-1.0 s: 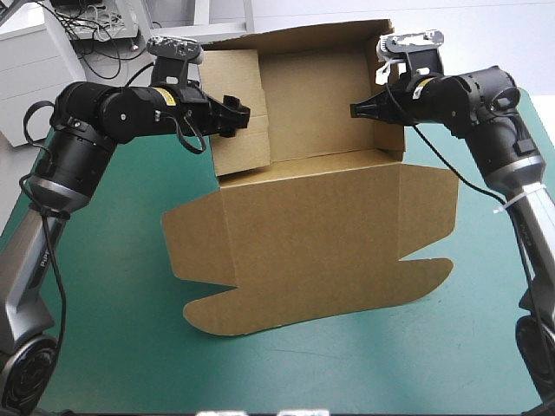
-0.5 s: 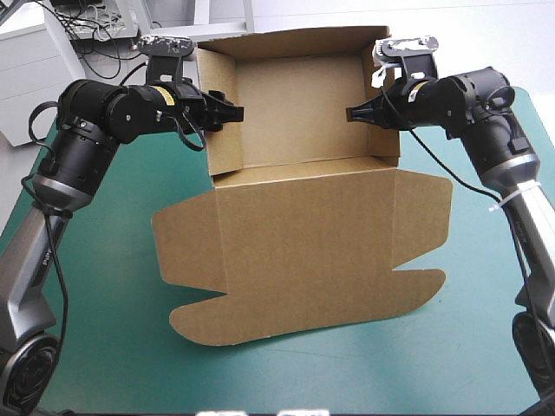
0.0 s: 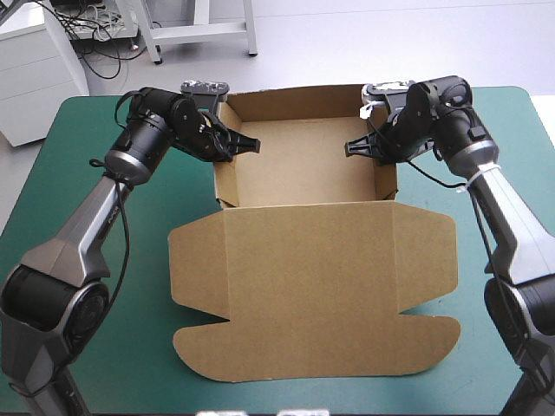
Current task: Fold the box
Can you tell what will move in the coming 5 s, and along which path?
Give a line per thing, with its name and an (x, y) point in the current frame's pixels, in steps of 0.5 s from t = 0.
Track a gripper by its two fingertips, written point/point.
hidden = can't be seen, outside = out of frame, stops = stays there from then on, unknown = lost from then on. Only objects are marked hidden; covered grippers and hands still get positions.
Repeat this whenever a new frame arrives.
brown cardboard box: (313, 244) (315, 265) (314, 276) (317, 281) (317, 279) (317, 279) (317, 279) (317, 279) (319, 278) (355, 248) (391, 217)
left gripper: (220, 153)/(228, 152) (228, 176)/(236, 175) (229, 188)/(237, 187) (225, 198)/(242, 196) (218, 189)/(247, 188) (202, 158)/(233, 158) (178, 203)/(204, 210) (155, 248)/(175, 263) (132, 290)/(147, 313) (127, 291)/(142, 315) (122, 291)/(137, 318)
right gripper: (378, 159)/(386, 159) (372, 177)/(380, 177) (368, 189)/(375, 189) (355, 197)/(378, 194) (339, 193)/(382, 188) (344, 176)/(393, 170) (346, 181)/(390, 174) (348, 186)/(388, 179) (351, 190)/(387, 182) (399, 163)/(424, 159) (447, 136)/(460, 135)

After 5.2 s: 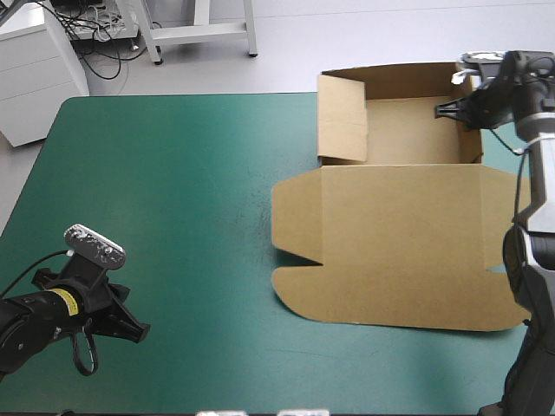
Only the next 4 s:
brown cardboard box: (404, 206) (445, 210) (479, 213) stops
left gripper: (120, 291)/(135, 319) (120, 289)/(136, 318) (120, 288)/(136, 317) (120, 287)/(136, 317) (123, 282)/(139, 311) (129, 271)/(144, 301) (137, 280)/(151, 311) (136, 303)/(149, 336) (132, 319)/(143, 354)
right gripper: (465, 127)/(473, 127) (508, 145)/(518, 151) (543, 160)/(553, 172) outside (522, 130)/(553, 135) (452, 185)/(481, 175) (407, 266)/(424, 242) (413, 330)/(423, 298) (419, 362)/(427, 326)

